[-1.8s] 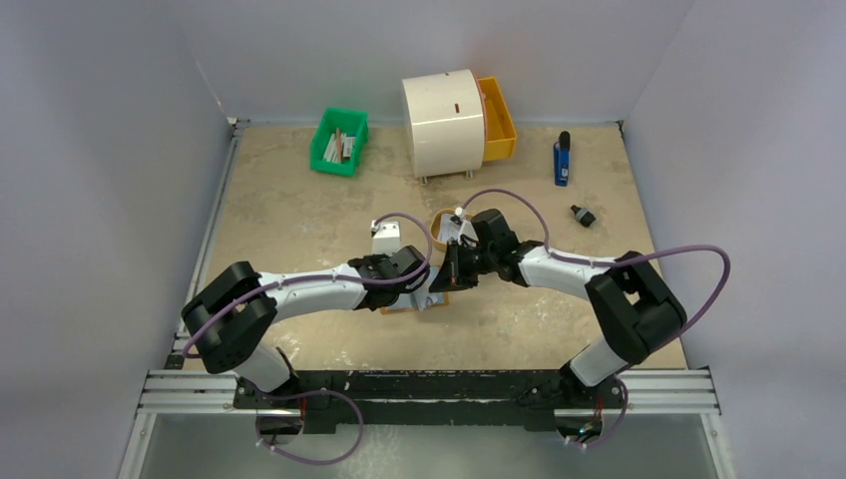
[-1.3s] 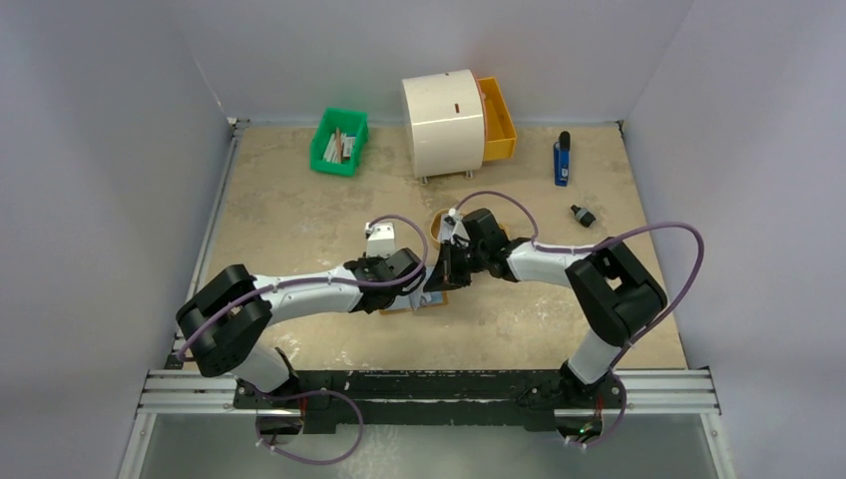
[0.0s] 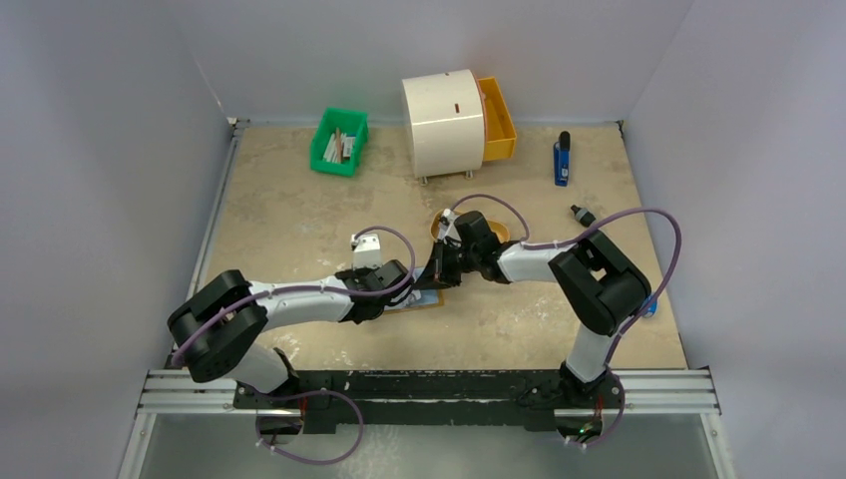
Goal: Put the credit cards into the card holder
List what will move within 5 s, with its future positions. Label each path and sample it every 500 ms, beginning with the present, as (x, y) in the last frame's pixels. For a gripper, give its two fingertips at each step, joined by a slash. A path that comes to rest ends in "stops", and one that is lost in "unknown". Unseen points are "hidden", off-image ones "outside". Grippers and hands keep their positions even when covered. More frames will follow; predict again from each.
robot's left gripper: (368, 291)/(371, 291) (369, 290)/(372, 290) (371, 290)/(373, 289) (375, 291)/(377, 290) (376, 292)/(378, 291) (365, 288)/(373, 286) (361, 268)/(375, 264) (368, 280)/(388, 277) stops
robot's right gripper: (415, 287)/(415, 287) (413, 288)/(413, 288) (407, 292)/(411, 293) (402, 293)/(409, 295) (399, 292)/(406, 294) (406, 288)/(425, 291) (441, 240)/(462, 238) (464, 227)/(483, 230) (463, 231)/(480, 238) (456, 237)/(471, 245) (454, 234)/(462, 239)

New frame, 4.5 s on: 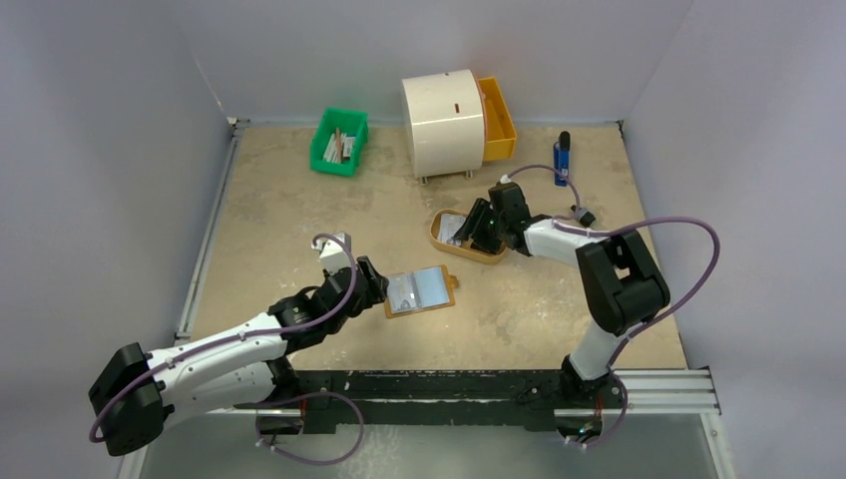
silver credit card: (451, 229) (451, 229) (453, 229) (456, 229) (459, 228) (462, 227) (462, 227) (459, 246) (458, 281) (461, 296) (463, 295)
robot's left gripper: (368, 284)/(386, 279) (368, 285)/(385, 281) (368, 286)/(385, 281) (368, 286)/(385, 282) (368, 286)/(385, 282) (365, 286)/(382, 282) (364, 285)/(381, 280) (376, 282)/(393, 278) (406, 279)/(425, 277) (413, 280)/(431, 278) (418, 281)/(424, 281)
robot's right gripper: (456, 236)/(470, 244) (454, 234)/(462, 238) (459, 235)/(467, 240) (462, 236)/(466, 239) (467, 232)/(467, 232) (469, 230)/(469, 230) (468, 230)/(468, 230) (463, 237)/(463, 237) (464, 293)/(464, 293) stops

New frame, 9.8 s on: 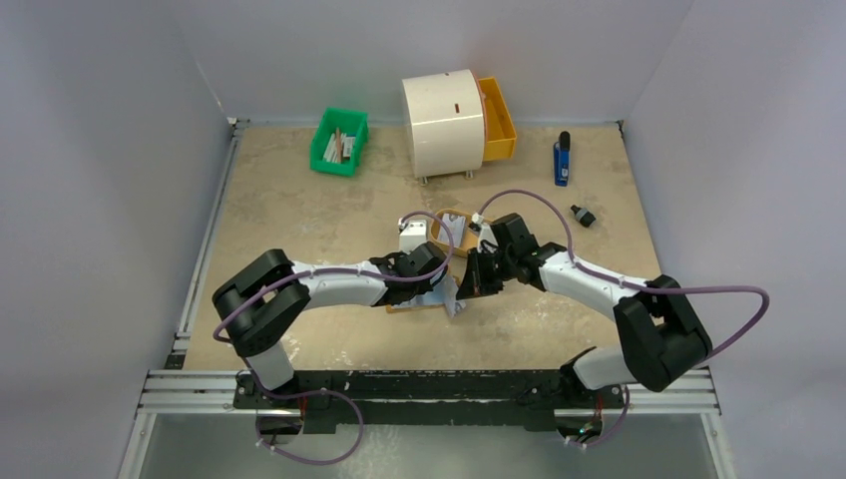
silver credit card: (453, 296) (440, 296) (427, 296) (421, 297) (422, 299) (424, 301) (423, 307) (422, 310) (422, 307) stops
robot's left gripper: (418, 278)/(421, 278) (406, 277)/(422, 277) (394, 270)/(411, 269) (391, 283)/(400, 283) (388, 286)/(393, 286) (385, 286)/(392, 286) (367, 286)/(382, 283) (363, 296)/(376, 293) stops
robot's right gripper: (457, 296)/(457, 296) (447, 290)/(447, 290) (430, 293)/(430, 293) (425, 294)/(425, 294) (431, 290)/(431, 290) (431, 294)/(431, 294) (433, 314)/(433, 314) (426, 311)/(426, 311) (426, 308)/(426, 308) stops

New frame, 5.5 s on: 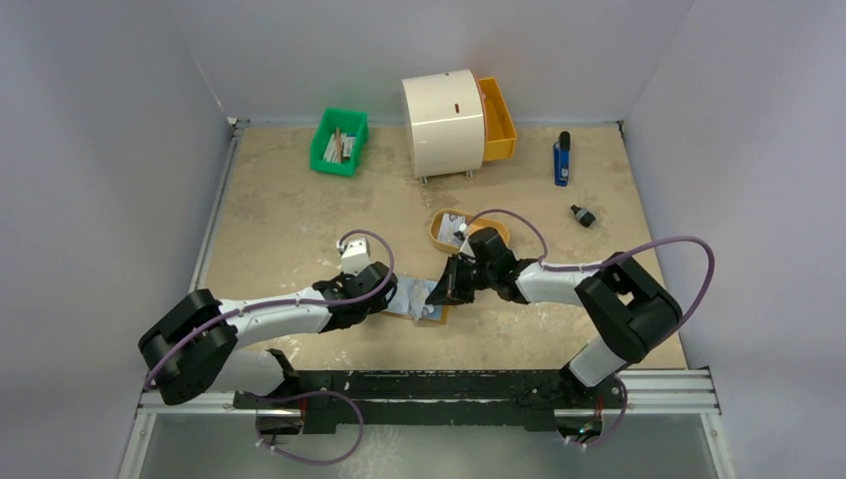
robot's right gripper: (427, 301)/(427, 301) (425, 294)/(425, 294) (424, 292)/(424, 292) (428, 292)/(428, 292) (424, 293)/(424, 293) (417, 293)/(417, 293) (410, 295)/(419, 297) (405, 296)/(415, 298) (404, 297)/(416, 298) (414, 292)/(424, 294) (425, 292)/(427, 292)

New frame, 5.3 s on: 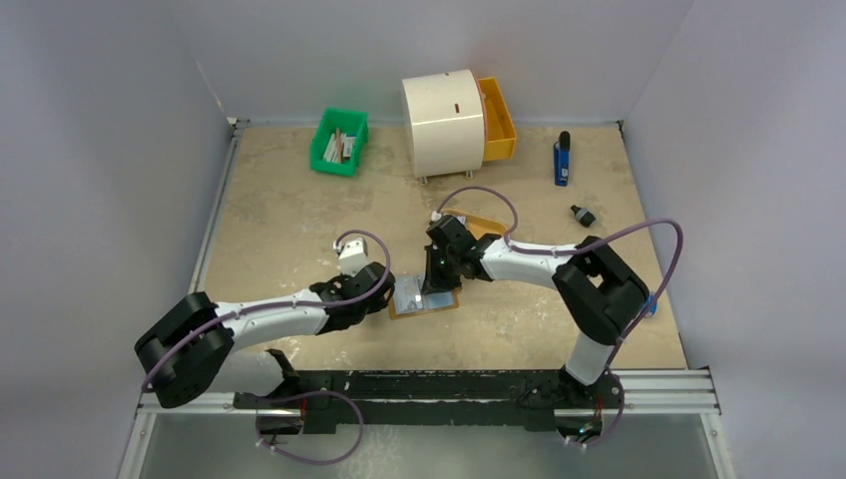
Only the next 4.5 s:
robot's left gripper: (372, 296)/(380, 293) (377, 295)/(385, 293) (379, 294)/(387, 292) (379, 294)/(387, 292) (373, 294)/(386, 291) (357, 288)/(375, 282) (351, 290)/(370, 284) (362, 297)/(375, 293) (384, 290)/(389, 288) (386, 290)/(389, 289)
robot's right gripper: (423, 291)/(424, 291) (420, 288)/(421, 288) (417, 290)/(418, 290) (412, 291)/(413, 291) (408, 289)/(413, 288) (440, 288)/(464, 285) (461, 288)/(464, 288) (458, 275)/(458, 275) (425, 277)/(425, 277) (405, 285)/(405, 285)

